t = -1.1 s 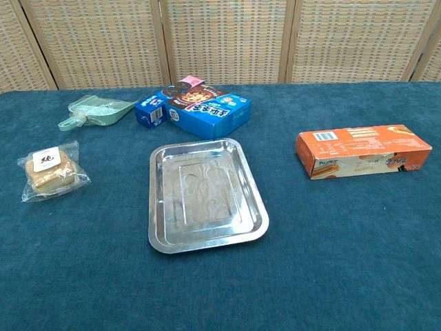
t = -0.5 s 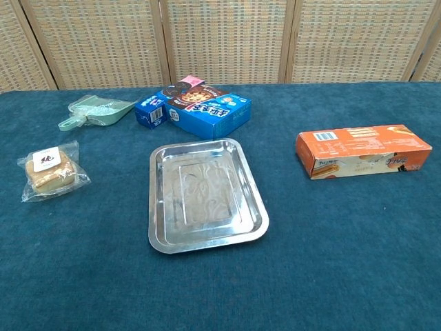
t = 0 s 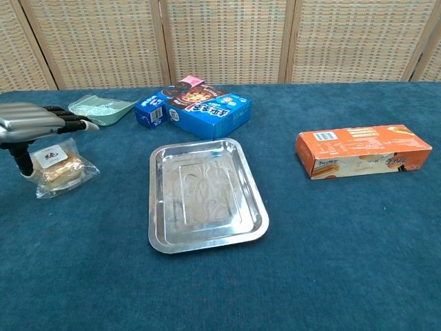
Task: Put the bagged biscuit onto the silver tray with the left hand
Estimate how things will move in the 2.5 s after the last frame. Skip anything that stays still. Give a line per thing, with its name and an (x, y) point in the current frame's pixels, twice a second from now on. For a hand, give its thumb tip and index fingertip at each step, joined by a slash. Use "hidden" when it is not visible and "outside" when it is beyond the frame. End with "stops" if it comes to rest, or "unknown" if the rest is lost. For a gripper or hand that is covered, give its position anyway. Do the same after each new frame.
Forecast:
biscuit in clear bag: (61, 168) (52, 164) (124, 140) (175, 165) (192, 182) (194, 184)
left robot hand: (43, 182)/(98, 128) (51, 179)/(77, 145) (119, 157)/(149, 118) (169, 183)/(201, 145) (149, 142)/(190, 70) outside

